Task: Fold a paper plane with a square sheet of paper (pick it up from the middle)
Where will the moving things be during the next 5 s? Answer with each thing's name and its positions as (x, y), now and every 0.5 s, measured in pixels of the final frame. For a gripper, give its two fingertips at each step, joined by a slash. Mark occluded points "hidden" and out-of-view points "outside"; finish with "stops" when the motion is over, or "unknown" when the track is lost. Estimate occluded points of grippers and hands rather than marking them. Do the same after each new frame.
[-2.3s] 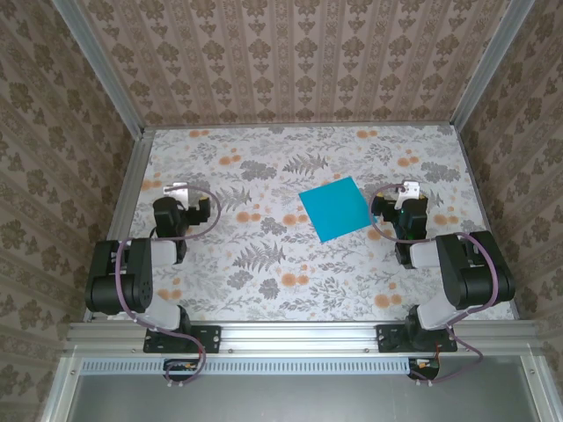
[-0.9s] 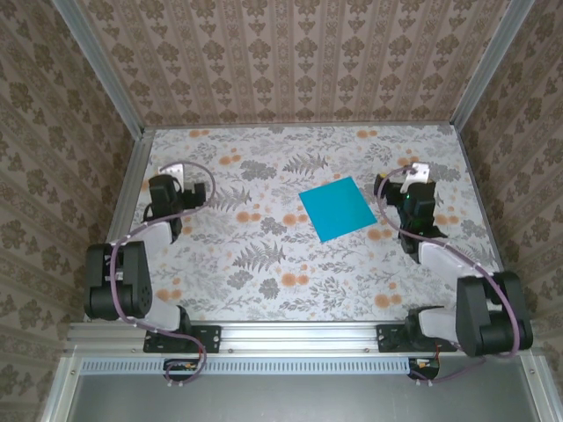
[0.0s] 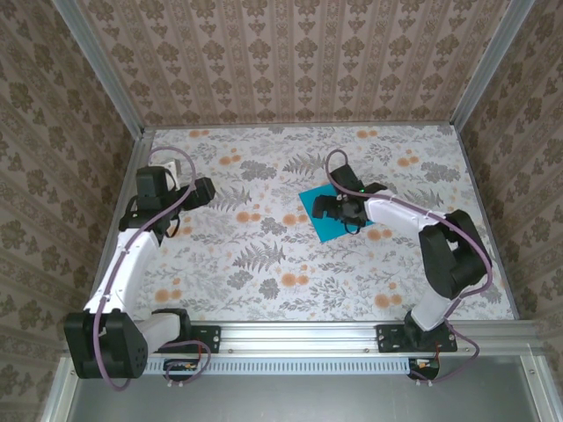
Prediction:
teal paper sheet: (337, 209) (337, 211) (336, 213) (336, 215) (335, 215) (333, 215) (314, 215) (300, 216) (299, 218) stops
robot's left gripper: (179, 194)/(208, 185) (185, 198)/(213, 190) (186, 201)/(214, 192) (188, 206)/(215, 196) (189, 207)/(216, 197) (191, 208)/(218, 198) (200, 209)/(224, 199) (235, 214)/(248, 208) (263, 224)/(271, 221) (286, 218)/(289, 217) (292, 218)/(292, 218)
robot's right gripper: (320, 211)/(349, 217) (303, 232)/(333, 237) (294, 235)/(323, 238) (316, 210)/(346, 208) (318, 218)/(346, 214) (319, 218)/(344, 215) (317, 216)/(330, 217) (292, 208)/(300, 212) (298, 218)/(307, 222) (302, 221)/(310, 224) (303, 222)/(310, 225)

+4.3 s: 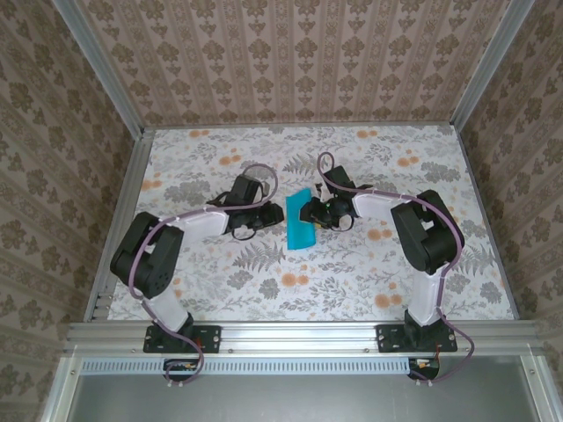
robot's left gripper: (276, 219)/(282, 217) (292, 218)/(292, 218) (292, 220)/(292, 220) (291, 220)/(291, 220) (286, 217)/(291, 215) (277, 219)/(284, 216) (271, 221)/(279, 217) (270, 219)/(278, 216) (272, 219)/(279, 216) (275, 218)/(281, 215) (277, 218)/(283, 215)

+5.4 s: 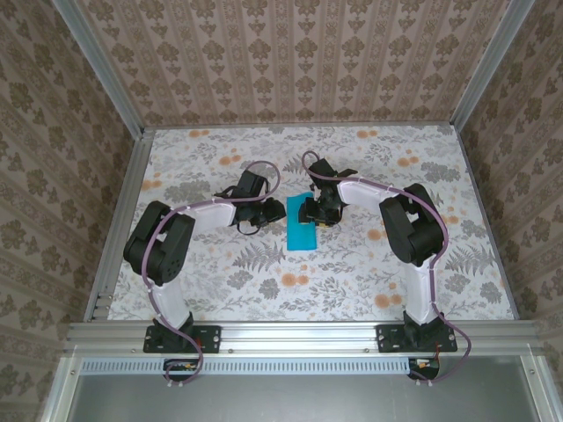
robot's left gripper: (277, 217)/(283, 215) (286, 212)/(290, 210) (289, 215)/(291, 213) (290, 217)/(291, 217) stops
robot's right gripper: (304, 223)/(317, 226) (304, 224)/(318, 226) (304, 224)/(318, 226) (304, 224)/(318, 227) (304, 224)/(318, 227) (303, 221)/(318, 225) (306, 212)/(313, 214) (298, 218)/(302, 219) (305, 220)/(309, 222) (309, 226)/(312, 227) (311, 232)/(313, 232)

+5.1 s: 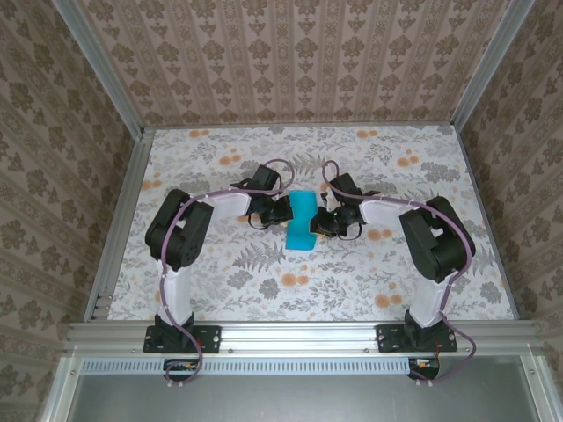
teal paper sheet: (302, 220) (303, 221) (303, 221) (303, 221) (304, 221) (304, 221) (305, 222) (305, 222) (302, 225) (298, 229) (295, 231)
robot's right gripper: (310, 232)/(313, 232) (310, 241)/(312, 242) (311, 246)/(312, 247) (307, 214)/(309, 215) (309, 211)/(311, 212) (309, 202)/(311, 203) (310, 200)/(312, 201) (311, 195)/(313, 196) (316, 193)/(320, 195) (307, 218)/(310, 220) (304, 226)/(307, 226)

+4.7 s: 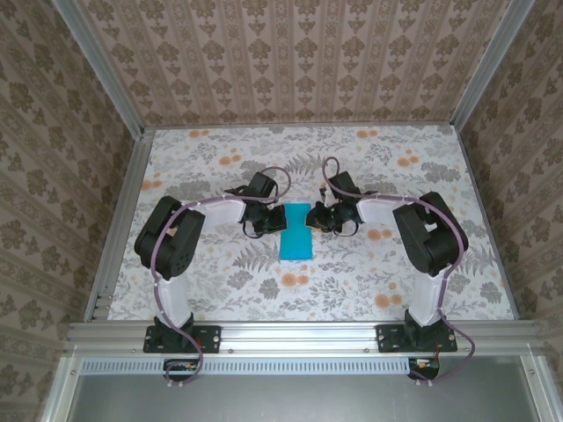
robot's left gripper: (283, 228)/(283, 228) (285, 217)/(287, 216) (292, 209)/(294, 209) (292, 212)/(293, 212) (292, 212)/(293, 212) (292, 213)/(293, 212) (291, 211)/(293, 210) (278, 222)/(280, 221) (292, 232)/(295, 231) (304, 246)/(305, 246) (304, 246)/(304, 246)
robot's right gripper: (306, 225)/(309, 226) (302, 224)/(305, 224) (300, 222)/(302, 223) (301, 226)/(303, 227) (305, 239)/(307, 240) (307, 254)/(310, 255) (305, 218)/(307, 219) (289, 207)/(292, 208) (309, 210)/(312, 211) (316, 211)/(318, 212) (311, 223)/(312, 223)

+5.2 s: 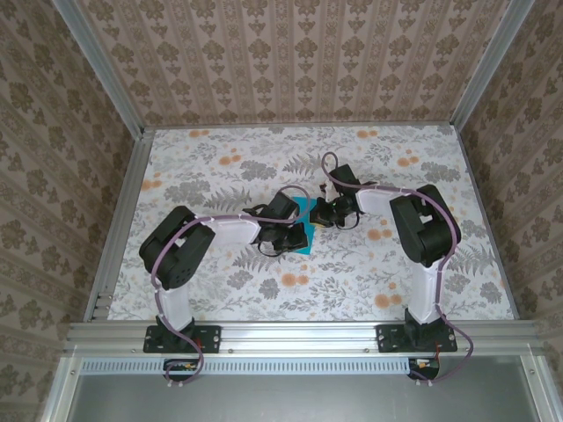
robot's left gripper: (304, 246)/(304, 246) (303, 245)/(303, 245) (303, 245)/(303, 245) (303, 245)/(303, 245) (301, 247)/(304, 246) (272, 238)/(285, 233) (268, 247)/(282, 242) (274, 248)/(288, 242) (277, 246)/(292, 240) stops
robot's right gripper: (311, 222)/(311, 222) (312, 213)/(312, 213) (313, 208)/(314, 208) (316, 199)/(317, 199) (327, 188)/(331, 190) (306, 208)/(315, 209) stops

